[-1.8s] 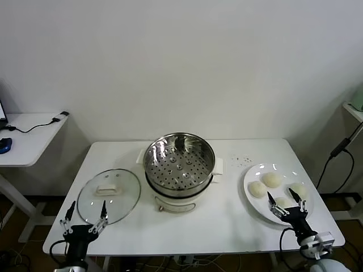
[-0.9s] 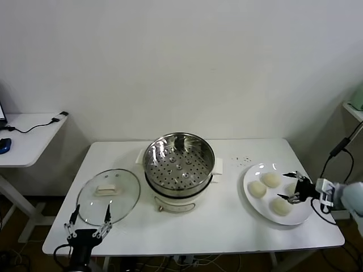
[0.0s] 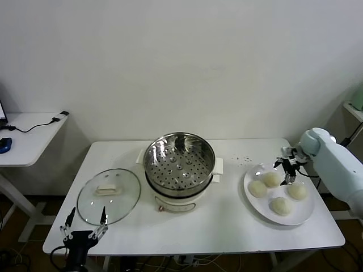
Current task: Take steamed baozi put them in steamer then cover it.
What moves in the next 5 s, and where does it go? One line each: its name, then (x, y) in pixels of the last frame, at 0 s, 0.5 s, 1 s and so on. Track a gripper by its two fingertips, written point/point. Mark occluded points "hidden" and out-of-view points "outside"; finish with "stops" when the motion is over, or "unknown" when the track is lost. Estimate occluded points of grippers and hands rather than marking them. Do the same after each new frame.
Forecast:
white baozi: (272, 180) (272, 180) (271, 176) (263, 164) (228, 133) (205, 129) (191, 143) (180, 154) stops
robot's left gripper: (76, 207)/(105, 206) (75, 206)/(103, 206) (75, 207)/(103, 206) (74, 208)/(102, 208) (72, 210)/(101, 209) (71, 211)/(100, 210) (71, 214)/(100, 212) (72, 214)/(101, 212) (73, 215)/(101, 213) (77, 210)/(105, 209) (77, 213)/(105, 211)
robot's right gripper: (274, 170)/(280, 187) (271, 173)/(277, 189) (271, 174)/(276, 187) (262, 148)/(270, 161) (215, 116)/(229, 126) (178, 130)/(194, 134) (173, 149)/(189, 149) (170, 152)/(190, 152) (179, 135)/(199, 138) (224, 133)/(236, 151) (254, 164)/(259, 183)

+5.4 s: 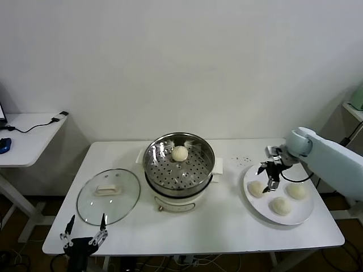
white baozi: (257, 189) (257, 189) (256, 188) (253, 158) (213, 140) (179, 141) (163, 162) (162, 168) stops
robot's right gripper: (259, 177)/(263, 195) (257, 182)/(260, 198) (257, 181)/(260, 195) (250, 144)/(253, 158) (207, 119)/(209, 134) (172, 141)/(175, 156) (163, 160)/(166, 175) (165, 158)/(169, 175) (194, 143)/(199, 161) (243, 157)/(249, 176) (270, 185)/(277, 205)

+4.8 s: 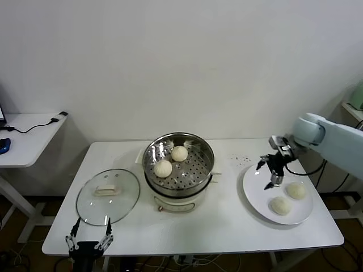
white baozi: (281, 206) (281, 206) (281, 206) (272, 183) (262, 159) (221, 148) (190, 161) (182, 177) (182, 181) stops
robot's right gripper: (262, 175)/(269, 195) (277, 193)/(283, 212) (280, 198)/(286, 215) (279, 195)/(285, 210) (258, 152)/(270, 165) (205, 133)/(223, 140) (176, 163)/(195, 164) (173, 180)/(192, 180) (172, 179)/(194, 178) (184, 150)/(205, 159) (238, 141)/(246, 160)

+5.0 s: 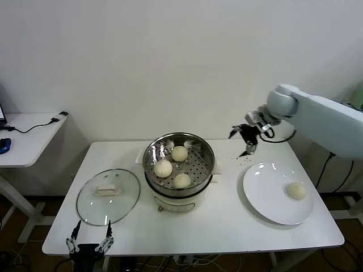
white baozi: (297, 191) (297, 191) (297, 191) (296, 190) (289, 182) (258, 149) (221, 137) (203, 145) (200, 156) (197, 165) (197, 165)
robot's left gripper: (82, 219)/(110, 219) (83, 221)/(111, 221) (83, 222)/(111, 222) (83, 222)/(111, 222) (84, 222)/(111, 222) (90, 222)/(117, 223) (97, 220)/(124, 221) (95, 219)/(123, 221) (97, 220)/(124, 221) (97, 220)/(124, 221) (94, 218)/(121, 219)
robot's right gripper: (238, 141)/(246, 160) (282, 166)/(287, 185) (294, 180)/(299, 198) (295, 184)/(299, 200) (293, 180)/(297, 194) (261, 144)/(263, 157) (216, 128)/(218, 142) (199, 148)/(202, 162) (198, 159)/(201, 175) (196, 152)/(200, 170) (202, 133)/(205, 152)

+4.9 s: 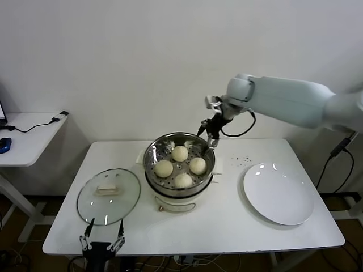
glass lid with white handle: (109, 197) (109, 197) (109, 197) (109, 197) (109, 197) (109, 197) (109, 197) (108, 196) (101, 192) (91, 182) (81, 171)
robot's left gripper: (95, 218)/(122, 219) (90, 217)/(117, 219) (87, 210)/(115, 214) (89, 199)/(105, 212) (98, 186)/(105, 199) (103, 177)/(108, 189) (105, 171)/(110, 184) (106, 174)/(108, 181) (103, 175)/(103, 176) (82, 167)/(82, 168) (79, 148)/(79, 150)
robot's right gripper: (200, 136)/(204, 154) (206, 127)/(201, 146) (225, 131)/(211, 145) (253, 155)/(236, 162) (269, 179)/(250, 185) (270, 186)/(251, 191) (270, 189)/(251, 194) (268, 191)/(249, 196) (266, 190)/(247, 196) (269, 187)/(250, 193) (267, 181)/(249, 188)

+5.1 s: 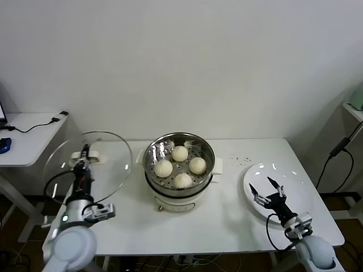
glass lid with white handle: (88, 168) (132, 159) (174, 154) (182, 159) (181, 160) stops
robot's left gripper: (85, 145)/(86, 147) (132, 134)/(133, 136) (173, 131)/(173, 133) (182, 136)/(182, 138) (180, 138)/(181, 139) (179, 139)/(179, 141) (178, 140)/(178, 142) (177, 137)/(178, 147) (170, 138)/(174, 155) (137, 145)/(149, 161) (98, 169)/(123, 179)
robot's right gripper: (266, 180)/(248, 186) (266, 174)/(248, 180) (268, 173)/(250, 179) (270, 173)/(252, 180) (269, 174)/(251, 180) (269, 174)/(251, 181) (269, 175)/(251, 181) (272, 175)/(254, 181) stops

